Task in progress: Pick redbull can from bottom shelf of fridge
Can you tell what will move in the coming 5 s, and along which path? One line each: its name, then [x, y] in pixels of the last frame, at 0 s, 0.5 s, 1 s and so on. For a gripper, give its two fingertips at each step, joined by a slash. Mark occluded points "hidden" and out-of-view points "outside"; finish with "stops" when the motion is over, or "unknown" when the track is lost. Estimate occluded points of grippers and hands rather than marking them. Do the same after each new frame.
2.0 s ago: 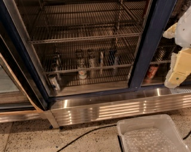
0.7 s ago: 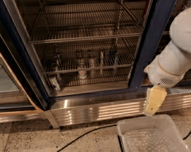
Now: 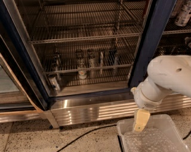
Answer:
robot gripper with yellow fingers: [136, 132]/[131, 90] [134, 135]/[129, 94] [127, 130]/[123, 93] [118, 121]/[117, 89] [111, 113]/[114, 83] [111, 112]/[114, 84] [107, 108]/[113, 81] [102, 98]/[114, 75] [100, 93]/[115, 73] [99, 91]/[115, 72] [96, 85]/[114, 68]

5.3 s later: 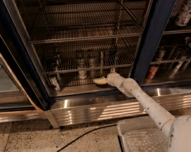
robot gripper with yellow fingers: [93, 80]/[113, 66] [94, 75]/[114, 63] [94, 73]/[114, 62] [95, 72]/[112, 62] [95, 71]/[111, 62] [95, 70]/[110, 61] [95, 66]/[110, 58] [96, 65]/[110, 57] [96, 64]/[110, 56] [96, 63]/[109, 56] [96, 62]/[109, 56]

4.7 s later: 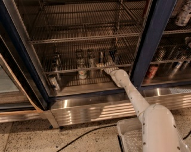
robot gripper with yellow fingers: [96, 63]/[109, 56] [96, 62]/[109, 55] [96, 61]/[108, 55] [97, 60]/[107, 54] [97, 59]/[107, 53] [97, 59]/[107, 53] [97, 59]/[107, 53] [97, 58]/[106, 53] stops

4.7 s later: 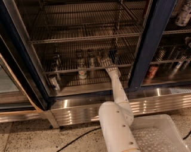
Red Bull can: [101, 57] [101, 57] [101, 57] [102, 58] [103, 59] [104, 60] [105, 61] [105, 63] [104, 66] [105, 68] [107, 71]
robot gripper with yellow fingers: [98, 57]/[105, 53] [98, 57]/[105, 53] [98, 57]/[105, 53] [99, 58]/[106, 54] [100, 59]/[107, 56] [101, 60]/[109, 56] [101, 61]/[109, 58] [100, 63]/[109, 60] [100, 66]/[108, 62] [100, 69]/[109, 65] [102, 70]/[112, 68]

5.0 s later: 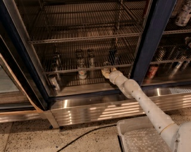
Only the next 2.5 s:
Red Bull can: [107, 71] [108, 74] [109, 78] [110, 81] [111, 84] [112, 86]
robot gripper with yellow fingers: [102, 70]/[112, 68] [104, 73]/[113, 69] [104, 76]/[114, 73] [104, 80]/[115, 77] [105, 84]/[116, 80] [106, 87]/[117, 81]

